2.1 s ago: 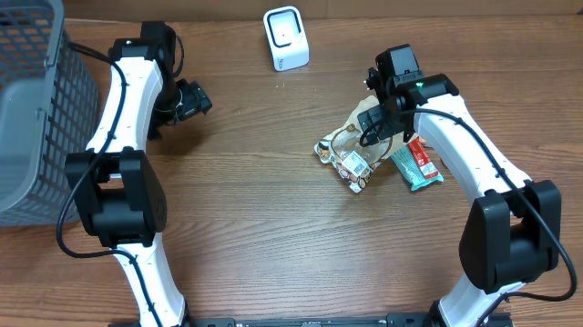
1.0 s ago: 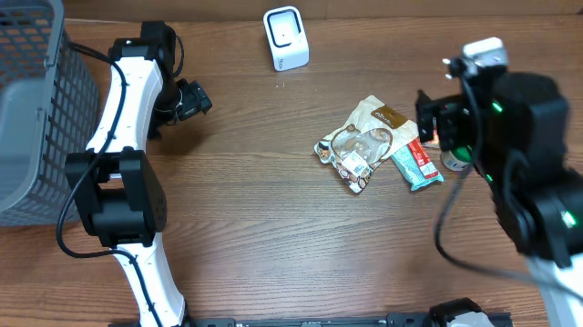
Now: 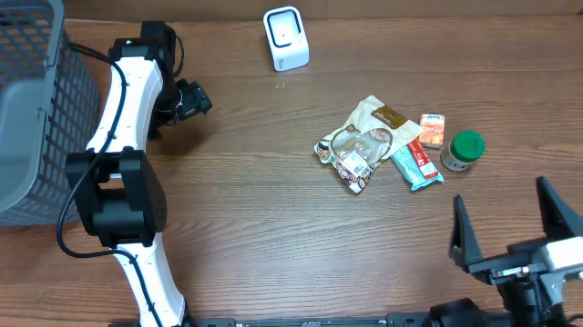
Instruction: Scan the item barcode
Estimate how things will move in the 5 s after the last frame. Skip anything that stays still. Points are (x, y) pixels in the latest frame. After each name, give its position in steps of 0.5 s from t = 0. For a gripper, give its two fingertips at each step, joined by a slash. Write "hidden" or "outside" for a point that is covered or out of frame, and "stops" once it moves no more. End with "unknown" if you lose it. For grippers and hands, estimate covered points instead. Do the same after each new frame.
robot's right gripper: (458, 196)/(535, 176) (423, 186)/(485, 168) (394, 190)/(440, 176) (397, 190)/(444, 179) (397, 190)/(444, 179) (397, 190)/(443, 179) (400, 189)/(446, 179) (409, 186)/(457, 179) stops

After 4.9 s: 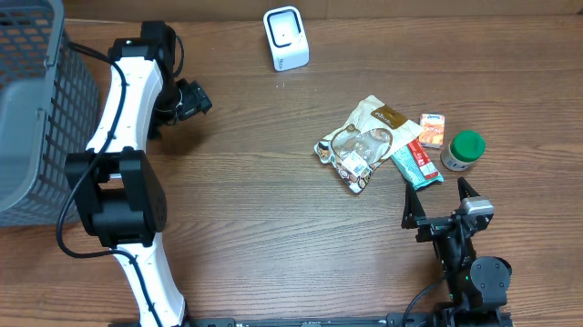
robot's left gripper: (164, 135)/(201, 113) (120, 94)/(166, 61) (69, 124)/(123, 86) (88, 192)/(140, 159) (91, 191)/(137, 172) (81, 188)/(145, 202) (126, 175)/(179, 181) (153, 188)/(200, 187) (155, 190)/(204, 193) stops

